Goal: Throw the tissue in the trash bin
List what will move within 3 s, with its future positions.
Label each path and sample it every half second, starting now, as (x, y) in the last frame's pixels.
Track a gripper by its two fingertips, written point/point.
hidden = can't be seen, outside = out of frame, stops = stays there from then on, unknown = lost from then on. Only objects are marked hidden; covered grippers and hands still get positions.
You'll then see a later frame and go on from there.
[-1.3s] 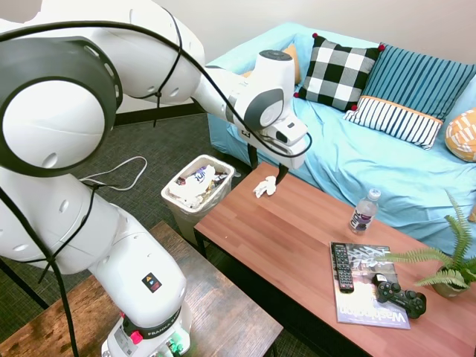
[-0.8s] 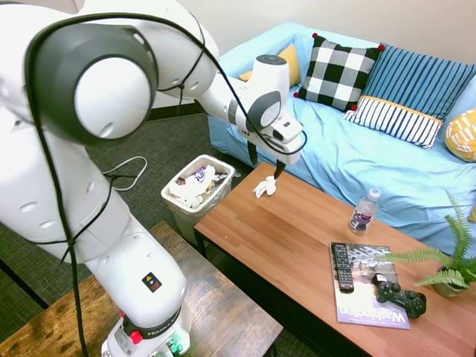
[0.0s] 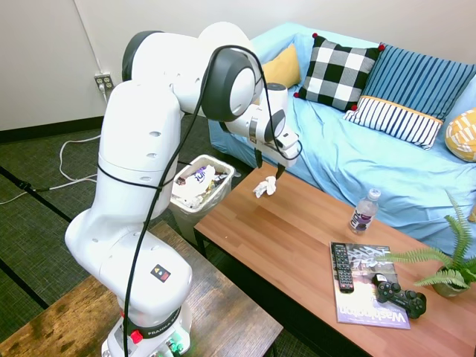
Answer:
crumpled white tissue: (266, 187) (266, 187) (265, 187) (265, 188) (267, 181) (270, 172) (235, 155)
gripper: (277, 176)/(262, 166) (271, 186)/(256, 176) (273, 193)/(259, 183) (272, 193)/(260, 185) (269, 191)/(262, 187) (269, 178)/(267, 177) (235, 151)/(235, 151)

